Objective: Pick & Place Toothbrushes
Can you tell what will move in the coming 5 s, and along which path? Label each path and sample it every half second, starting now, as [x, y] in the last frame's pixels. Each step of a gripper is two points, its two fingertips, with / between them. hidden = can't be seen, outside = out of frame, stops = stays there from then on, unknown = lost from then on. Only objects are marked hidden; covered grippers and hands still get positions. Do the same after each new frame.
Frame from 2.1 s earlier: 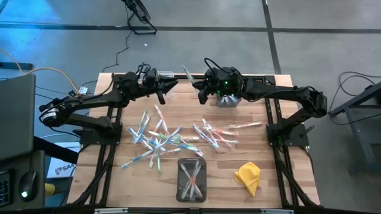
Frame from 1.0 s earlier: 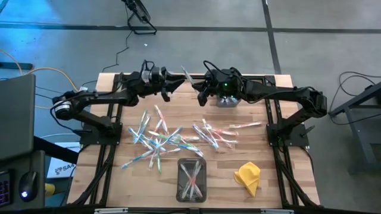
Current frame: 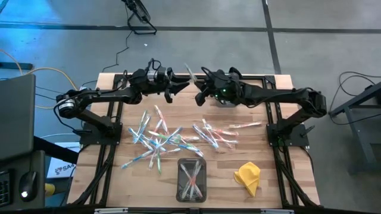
green wrapped toothbrush: [195, 79] [191, 83] [189, 85] [189, 85] [189, 84] [187, 81] [185, 77] [180, 73] [164, 70] [154, 72] [151, 76]
robot's left gripper: [189, 79]/[189, 83] [190, 81]/[190, 84] [189, 79]/[190, 83] [190, 81]/[190, 82] [189, 81]/[190, 81] [189, 81]/[190, 81] [189, 80]/[189, 81] [179, 66]/[179, 67] [162, 61]/[162, 62] [153, 68]/[153, 68] [152, 71]/[153, 71]
robot's right gripper: [195, 82]/[196, 82] [192, 88]/[192, 88] [192, 90]/[192, 90] [192, 90]/[192, 90] [192, 90]/[192, 90] [192, 90]/[193, 89] [193, 92]/[197, 86] [213, 80]/[219, 75] stops

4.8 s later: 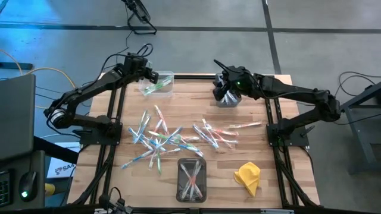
green wrapped toothbrush: [150, 74] [152, 78] [155, 82] [158, 83] stops
robot's left gripper: [151, 69]/[151, 69] [155, 75]/[156, 76] [159, 76]/[161, 77] [163, 72]/[167, 75] [169, 70]/[172, 74] [170, 69]/[174, 71] [175, 72]/[179, 76] [172, 68]/[175, 73] [172, 70]/[174, 74] [174, 75]/[176, 80] [174, 75]/[176, 80]
robot's right gripper: [213, 82]/[219, 78] [213, 82]/[219, 78] [213, 83]/[219, 78] [213, 83]/[219, 79] [213, 83]/[219, 79] [213, 83]/[219, 79] [211, 87]/[216, 82] [210, 88]/[216, 83] [209, 86]/[214, 81] [214, 96]/[219, 90] [229, 107]/[234, 101]

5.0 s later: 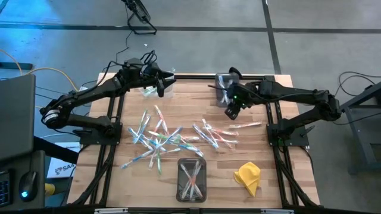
red wrapped toothbrush: [245, 125] [245, 125] [245, 125] [245, 125] [245, 127] [241, 122] [232, 102] [218, 88] [205, 83] [201, 91] [201, 102]
robot's right gripper: [229, 107]/[234, 101] [237, 122]/[238, 115] [240, 128]/[242, 121] [241, 129]/[242, 123] [240, 130]/[241, 127] [236, 124]/[236, 124] [226, 108]/[226, 108] [215, 84]/[215, 84] [204, 80]/[204, 80] [200, 89]/[200, 89] [200, 100]/[200, 100]

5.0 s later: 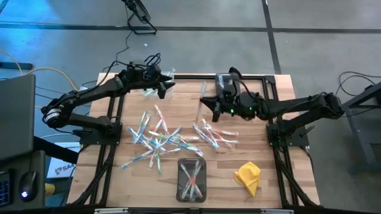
red wrapped toothbrush: [201, 102] [196, 126] [189, 146] [190, 166] [191, 175] [192, 178] stops
robot's left gripper: [172, 79]/[175, 83] [169, 85]/[172, 89] [169, 85]/[172, 90] [169, 86]/[172, 90] [169, 86]/[172, 90] [169, 86]/[172, 91] [168, 87]/[171, 91] [168, 87]/[171, 91] [168, 87]/[171, 91] [167, 87]/[170, 92] [166, 89]/[169, 94]
robot's right gripper: [200, 100]/[200, 100] [200, 125]/[200, 125] [188, 145]/[189, 145] [190, 169]/[190, 168] [192, 176]/[192, 176] [190, 176]/[192, 173] [192, 184]/[194, 181] [193, 181]/[193, 181] [199, 162]/[199, 162] [214, 142]/[214, 142] [217, 137]/[217, 137]

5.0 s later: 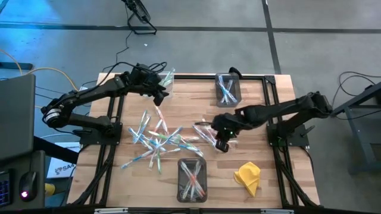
blue wrapped toothbrush: [205, 136] [205, 136] [205, 136] [205, 136] [205, 136] [206, 136] [206, 135] [206, 133] [204, 130] [202, 126] [208, 106]
robot's right gripper: [217, 137]/[217, 137] [215, 131]/[215, 131] [201, 121]/[201, 121] [195, 121]/[195, 121] [198, 127]/[198, 126] [197, 132]/[200, 129] [199, 134]/[202, 131] [199, 134]/[202, 131] [200, 132]/[201, 131] [195, 126]/[196, 126] [200, 101]/[200, 101]

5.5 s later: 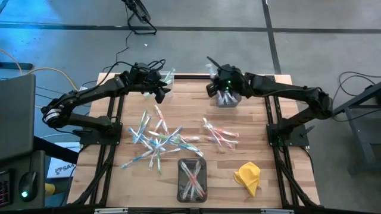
blue wrapped toothbrush: [217, 83] [226, 81] [233, 78] [231, 81] [228, 83] [227, 87] stops
robot's right gripper: [212, 78]/[213, 78] [225, 70]/[226, 70] [231, 66]/[231, 65] [226, 73]/[227, 73] [225, 78]/[225, 77] [226, 80]/[227, 80] [224, 81]/[228, 77] [222, 73]/[227, 69] [221, 71]/[225, 68] [216, 81]/[219, 77] [210, 88]/[213, 83]

